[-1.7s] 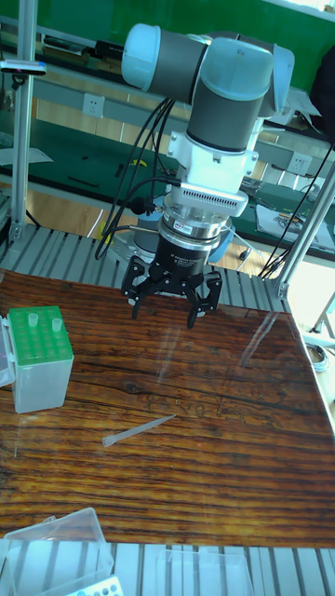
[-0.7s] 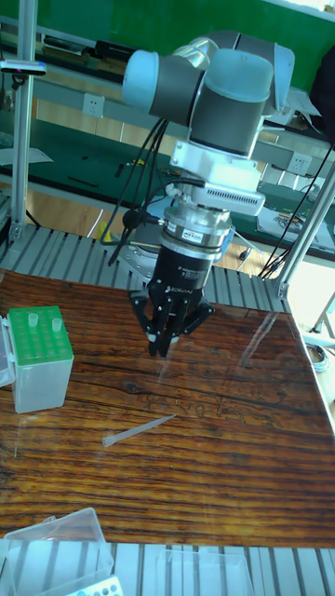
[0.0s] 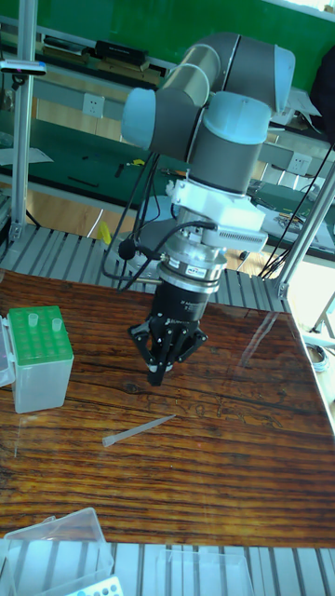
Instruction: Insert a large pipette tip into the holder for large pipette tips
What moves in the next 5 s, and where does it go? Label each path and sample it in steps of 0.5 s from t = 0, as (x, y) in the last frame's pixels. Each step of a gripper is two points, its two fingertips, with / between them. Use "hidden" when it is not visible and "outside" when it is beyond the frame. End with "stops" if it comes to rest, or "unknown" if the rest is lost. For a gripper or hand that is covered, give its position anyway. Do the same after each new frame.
black two-finger gripper: (152, 384)/(157, 385) (153, 396)/(157, 397) (153, 408)/(157, 408) (151, 416)/(156, 417) (148, 420)/(153, 420) (150, 410)/(155, 410) (154, 396)/(159, 397) (159, 382)/(163, 383) (142, 425)/(146, 424) (120, 456)/(124, 455) (114, 457)/(118, 455)

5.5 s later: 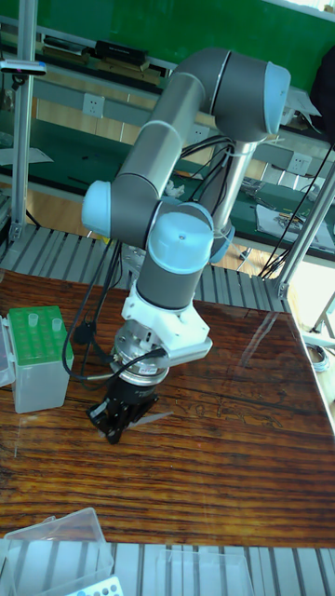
large clear pipette tip: (135, 422) (130, 409) (130, 408) (129, 402) (128, 395) stops
black two-finger gripper: (111, 443)/(116, 442) (109, 427)/(113, 425) (101, 425)/(105, 424) (97, 413)/(101, 412) (95, 400)/(99, 399) (95, 392)/(100, 389) (97, 388)/(107, 380) (94, 396)/(104, 380) (95, 403)/(102, 385) (92, 402)/(98, 385) (90, 401)/(96, 384)

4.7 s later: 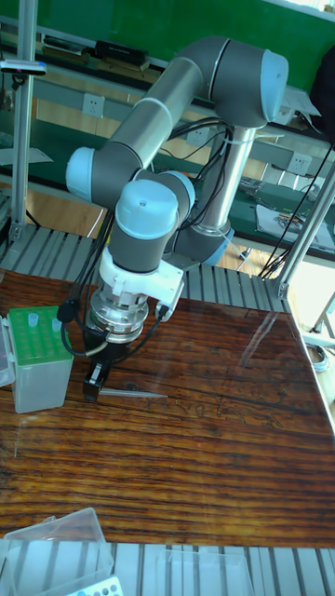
black two-finger gripper: (90, 402)/(96, 384) (90, 401)/(96, 384) (91, 400)/(96, 383) (91, 398)/(96, 383) (91, 396)/(96, 382) (91, 395)/(97, 381) (93, 392)/(98, 381) (95, 389)/(99, 380) stops

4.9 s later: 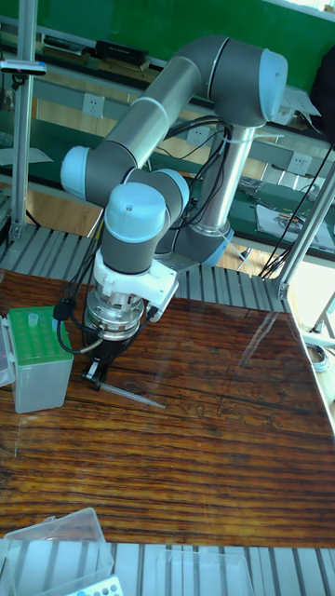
large clear pipette tip: (128, 394) (135, 398) (138, 401) (133, 404) (129, 407) (129, 408) stops
black two-finger gripper: (95, 389)/(99, 381) (104, 387)/(110, 380) (110, 385)/(118, 379) (115, 382)/(124, 379) (120, 378)/(130, 378) (121, 379)/(132, 380) (121, 380)/(135, 381) (120, 382)/(137, 383) (126, 395)/(143, 396) (132, 408)/(148, 408) (138, 421)/(154, 421)

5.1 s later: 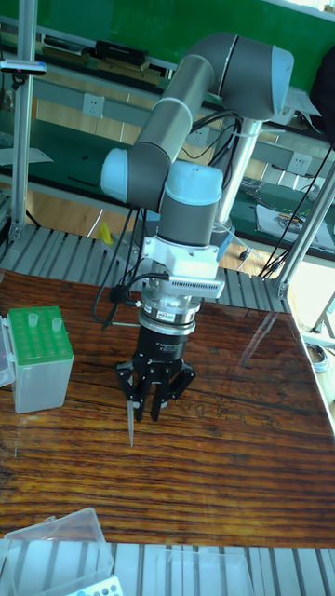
black two-finger gripper: (138, 421)/(154, 421) (134, 411)/(151, 410) (129, 401)/(148, 400) (126, 393)/(145, 393) (121, 384)/(137, 385) (121, 381)/(138, 382) (122, 379)/(138, 380) (122, 374)/(138, 375) (122, 375)/(138, 376) (122, 377)/(137, 378) (121, 380)/(137, 381)

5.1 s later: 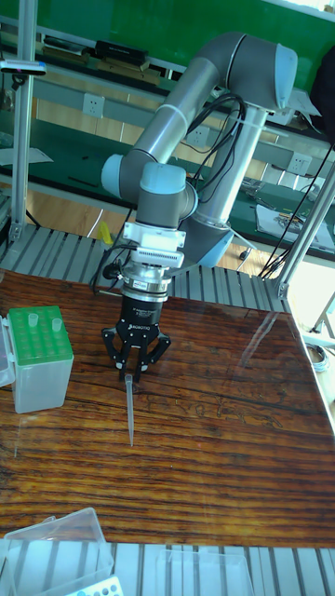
large clear pipette tip: (130, 409) (130, 409) (130, 409) (130, 409) (129, 409) (129, 409) (129, 409) (128, 409) (127, 408) (125, 403) (122, 392)
black two-finger gripper: (121, 380)/(137, 381) (121, 380)/(137, 381) (121, 380)/(137, 381) (121, 379)/(136, 380) (120, 380)/(135, 381) (120, 381)/(134, 382) (120, 382)/(134, 383) (121, 382)/(132, 383) (121, 381)/(131, 382) (120, 375)/(130, 376) (116, 363)/(126, 364)

